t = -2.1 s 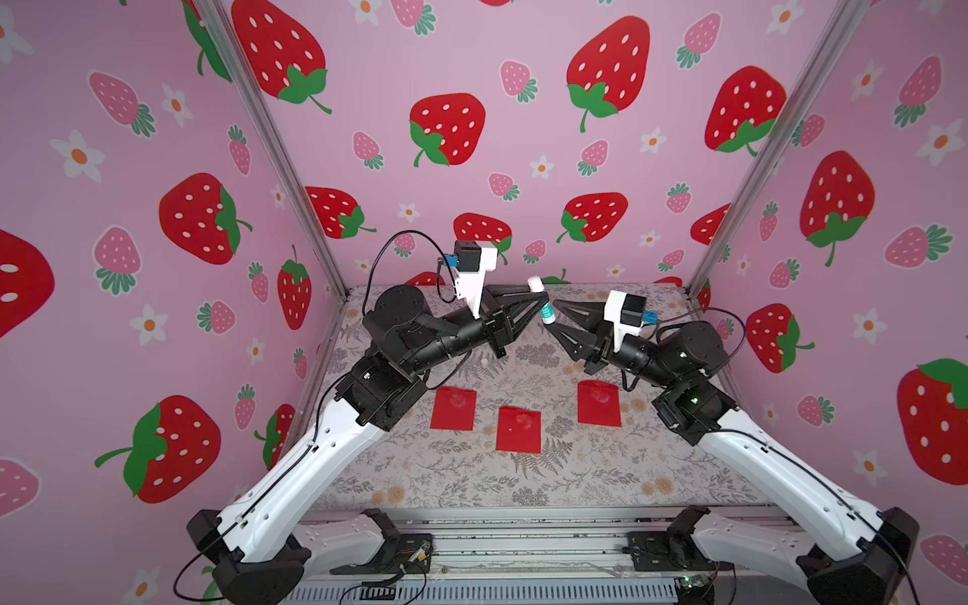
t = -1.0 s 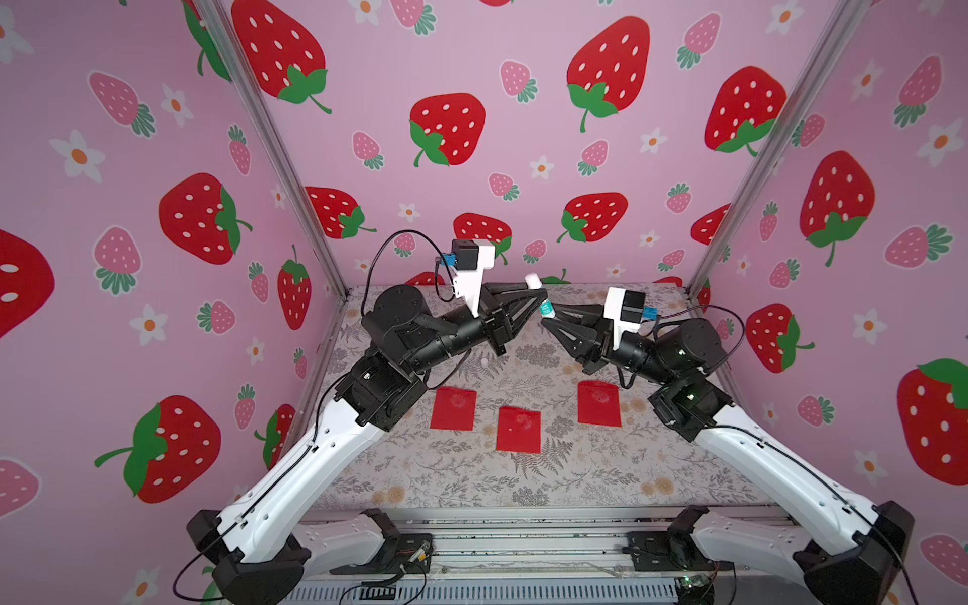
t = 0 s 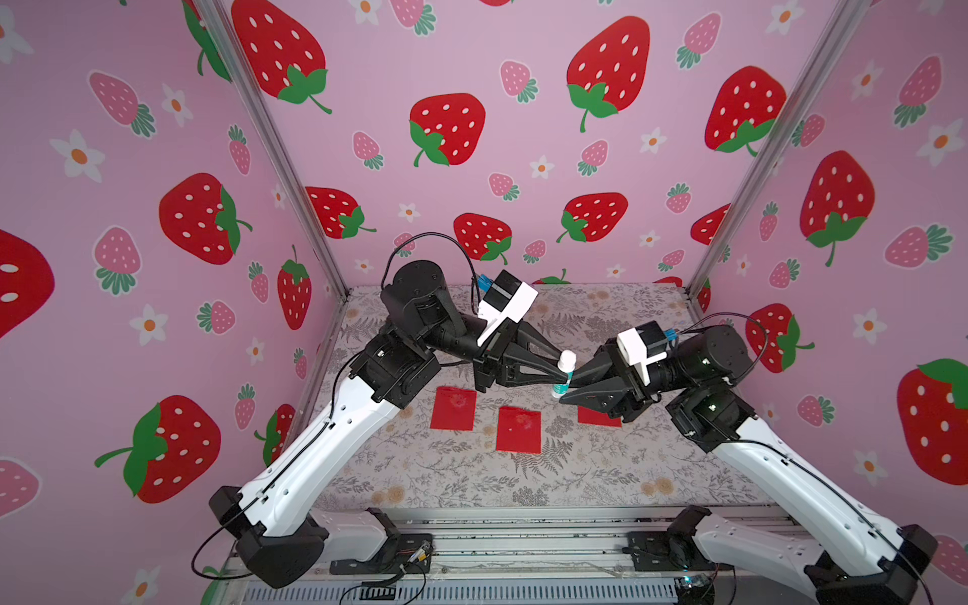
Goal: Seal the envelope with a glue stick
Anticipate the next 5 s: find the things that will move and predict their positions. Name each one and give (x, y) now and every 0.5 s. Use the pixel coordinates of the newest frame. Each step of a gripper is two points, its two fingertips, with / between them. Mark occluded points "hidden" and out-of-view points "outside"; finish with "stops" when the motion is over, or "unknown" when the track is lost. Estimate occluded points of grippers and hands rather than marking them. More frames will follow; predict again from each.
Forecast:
white and teal glue stick: (564, 375) (558, 337) (552, 299) (549, 292) (545, 285) (543, 282) (541, 283) (553, 268) (605, 278) hidden hidden
robot's left gripper: (570, 368)/(566, 376) (563, 335)/(564, 343) (552, 291)/(555, 293) (545, 281)/(548, 282) (543, 276)/(546, 276) (542, 277)/(545, 276) (538, 277)/(540, 276) (522, 284)/(531, 283) (516, 321)/(529, 324) (567, 367)/(577, 377) (578, 383)/(585, 393)
robot's right gripper: (555, 390)/(551, 380) (562, 378)/(565, 342) (554, 321)/(576, 292) (543, 302)/(562, 279) (541, 291)/(555, 276) (541, 288)/(553, 275) (539, 286)/(550, 274) (547, 276)/(554, 270) (607, 272)/(614, 269) (636, 336)/(642, 338) (638, 364)/(644, 367)

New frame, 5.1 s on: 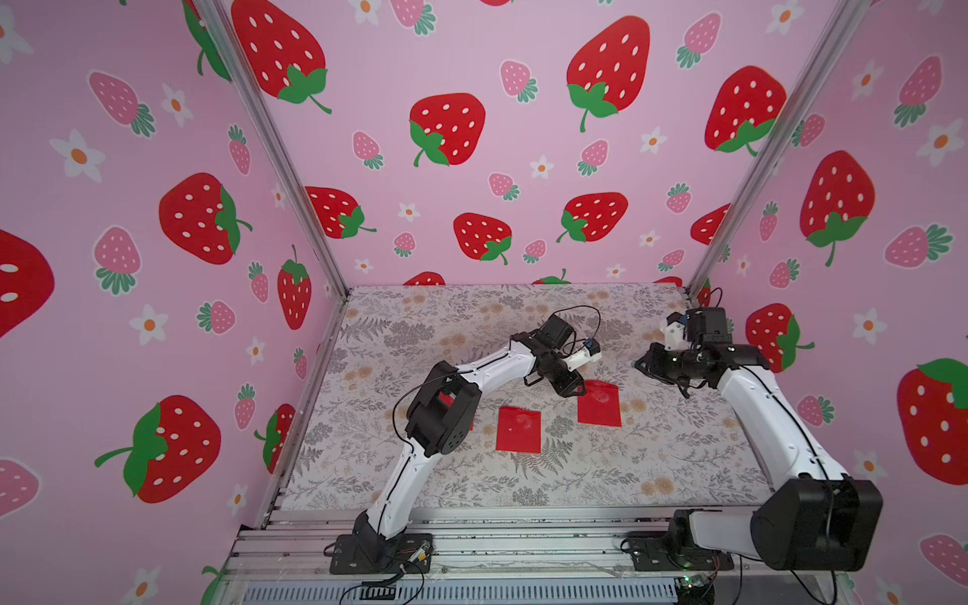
red envelope: (599, 404) (599, 404) (601, 405) (602, 408) (596, 434) (602, 452) stops
robot's left gripper: (579, 383)/(586, 394) (584, 377)/(590, 388) (587, 385)/(589, 391) (580, 398)/(580, 399) (571, 424)/(571, 425) (576, 441)/(576, 441) stops
robot's right gripper: (639, 364)/(645, 367) (641, 364)/(647, 366) (641, 364)/(648, 366) (645, 364)/(651, 366) (622, 392)/(629, 394) (607, 427)/(614, 429) (609, 435)/(616, 436) (604, 441)/(611, 441) (604, 441)/(612, 442) (608, 444)/(615, 444) (613, 441)/(620, 442)

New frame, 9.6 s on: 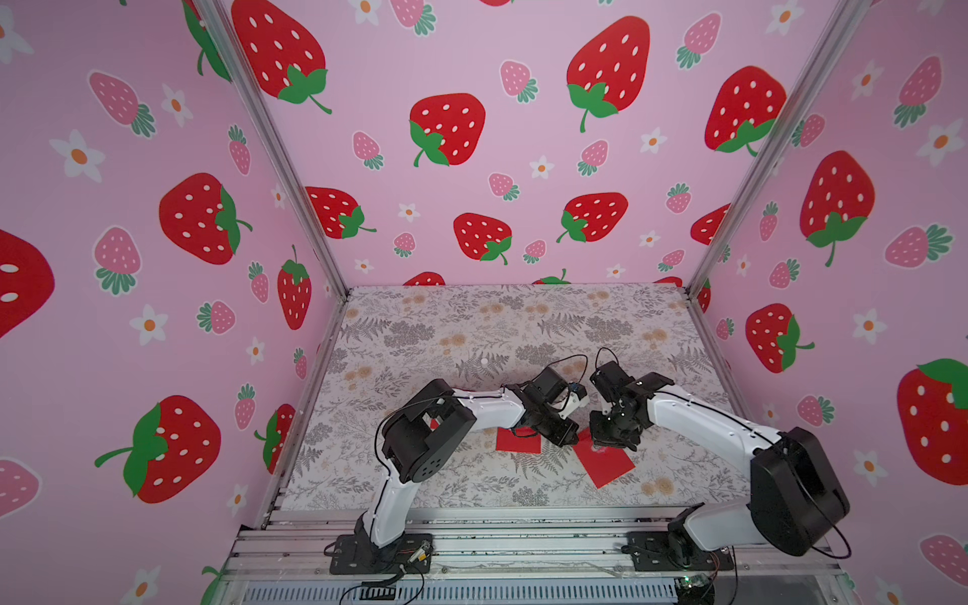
red envelope: (603, 457) (603, 457) (603, 457) (603, 457) (603, 457) (603, 456) (603, 456) (603, 455) (596, 448) (585, 434) (581, 436)
robot's left gripper: (578, 442)/(578, 442) (578, 442)/(578, 442) (578, 442)/(578, 442) (578, 442)/(578, 442) (578, 442)/(578, 442) (577, 441)/(577, 442) (577, 441)/(577, 441) (577, 441)/(577, 441) (575, 441)/(575, 441) (558, 426)/(559, 428) (565, 411)/(571, 416)
robot's right gripper: (596, 443)/(603, 444) (613, 437)/(620, 438) (602, 440)/(609, 441) (607, 438)/(615, 438) (598, 444)/(605, 445) (616, 444)/(623, 444) (603, 447)/(610, 449) (612, 449)/(620, 451) (600, 440)/(606, 442) (631, 418)/(637, 422) (635, 413)/(641, 418)

